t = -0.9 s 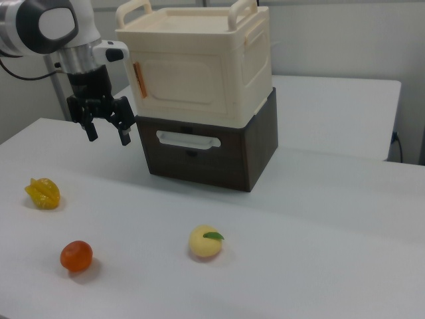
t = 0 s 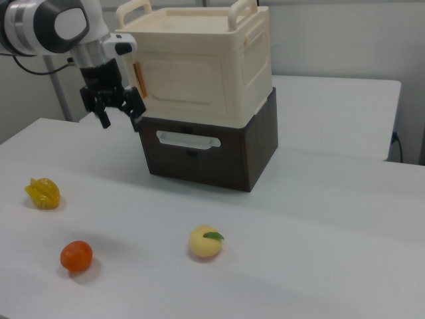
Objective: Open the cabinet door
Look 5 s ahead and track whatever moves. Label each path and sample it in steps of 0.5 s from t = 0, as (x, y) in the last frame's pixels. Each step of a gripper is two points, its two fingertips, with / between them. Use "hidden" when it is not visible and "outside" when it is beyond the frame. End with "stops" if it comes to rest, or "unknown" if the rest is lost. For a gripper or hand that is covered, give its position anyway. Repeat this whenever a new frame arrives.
gripper: (138, 131)/(109, 128) (142, 98)/(115, 95) (153, 80)/(127, 79) (153, 78)/(131, 79) (149, 77)/(136, 78) (143, 78)/(136, 79) (142, 79)/(135, 79) (140, 79)/(137, 79) (135, 84)/(131, 84) (133, 92)/(124, 92) (118, 87)/(97, 87)

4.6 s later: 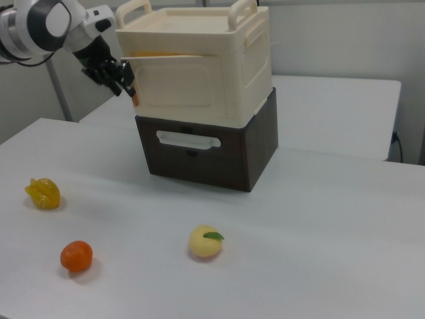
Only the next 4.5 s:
cream cabinet door with orange handle: (175, 86) (174, 87) (173, 88) (173, 89) (172, 91) (171, 94) (180, 103) (193, 107) (208, 109) (218, 110)
gripper: (133, 94)/(121, 94) (117, 84)/(96, 83) (116, 45)/(92, 44) (122, 53)/(96, 52) (126, 64)/(101, 63) (123, 79)/(97, 78) (124, 98)/(97, 99) (123, 108)/(95, 108) (126, 128)/(98, 121) unknown

